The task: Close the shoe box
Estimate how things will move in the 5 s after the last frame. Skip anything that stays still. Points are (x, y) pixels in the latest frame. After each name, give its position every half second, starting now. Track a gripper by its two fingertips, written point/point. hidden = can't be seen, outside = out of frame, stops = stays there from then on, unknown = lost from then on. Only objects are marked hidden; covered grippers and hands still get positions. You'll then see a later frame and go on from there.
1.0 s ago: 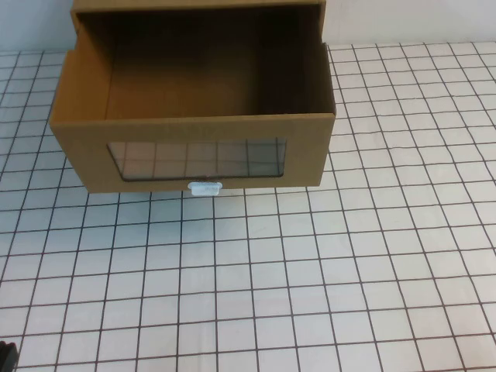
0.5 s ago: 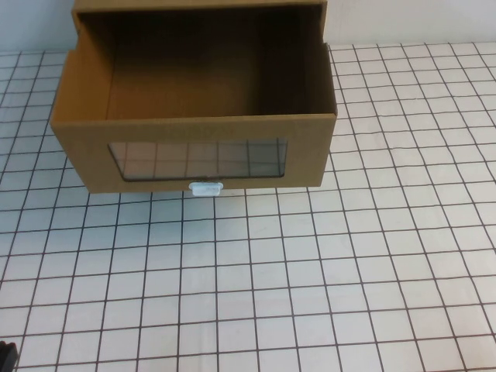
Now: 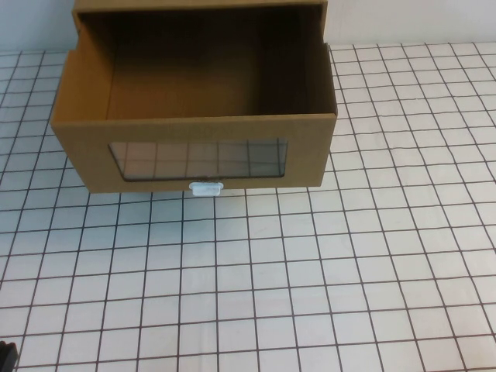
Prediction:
brown cardboard shoe box drawer with window: (197, 110) (197, 110) (197, 110) (197, 110) (197, 110) (197, 110) (197, 110) (198, 106) (200, 95) (201, 85) (201, 75)
left gripper: (2, 343)/(12, 344) outside outside outside outside outside outside outside outside (130, 3)/(147, 3) outside
right gripper: outside outside outside outside outside outside outside (289, 134)/(292, 125) (217, 144)/(221, 137) (162, 147)/(166, 140) (172, 117)/(176, 111)

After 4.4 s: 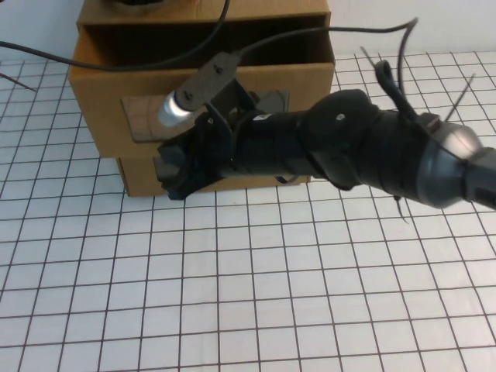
brown cardboard shoe box drawer with window: (201, 87) (201, 77) (201, 67) (201, 57) stops
right gripper: (160, 153)/(164, 146) (170, 123)/(174, 116) (180, 94)/(184, 87) (190, 64)/(194, 57) (405, 57)/(413, 42) outside outside outside outside outside outside

